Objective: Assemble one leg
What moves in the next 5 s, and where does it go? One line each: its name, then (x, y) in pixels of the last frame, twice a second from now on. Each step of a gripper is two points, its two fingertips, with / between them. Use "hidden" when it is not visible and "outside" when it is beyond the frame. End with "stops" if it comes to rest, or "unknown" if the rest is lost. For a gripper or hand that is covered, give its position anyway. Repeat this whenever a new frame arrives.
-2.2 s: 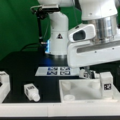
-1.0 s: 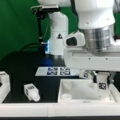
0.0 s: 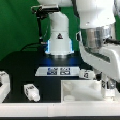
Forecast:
gripper: (101, 80)/(111, 87) (98, 81)/outside (100, 84)/outside (106, 83)/(116, 84) (107, 83)/(116, 85) (108, 83)/(114, 87) (103, 83)/outside (100, 83)/outside (103, 85)/(117, 84) (105, 84)/(115, 85) (109, 83)/(115, 86)

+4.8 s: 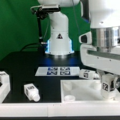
gripper: (106, 84)/(114, 86) (109, 83)/(115, 87) (101, 84)/outside (100, 85)/outside (105, 85)/(116, 85) (104, 84)/(111, 87) (103, 84)/(109, 87) (97, 82)/(119, 86) (97, 85)/outside (103, 85)/(114, 86) (104, 85)/(112, 88)

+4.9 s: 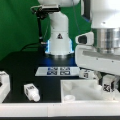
gripper: (103, 85)/(112, 87) (105, 84)/(108, 88) (105, 83)/(110, 89) (103, 83)/outside (101, 86)/outside (100, 87)/outside (105, 87)/(115, 88) (103, 87)/(111, 90) (105, 86)/(107, 90) (106, 85)/(105, 90) (107, 85)/(104, 89)

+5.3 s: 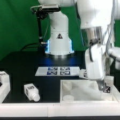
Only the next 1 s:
gripper: (107, 81)/(104, 88) (105, 64)/(104, 71) (105, 65)/(104, 72)

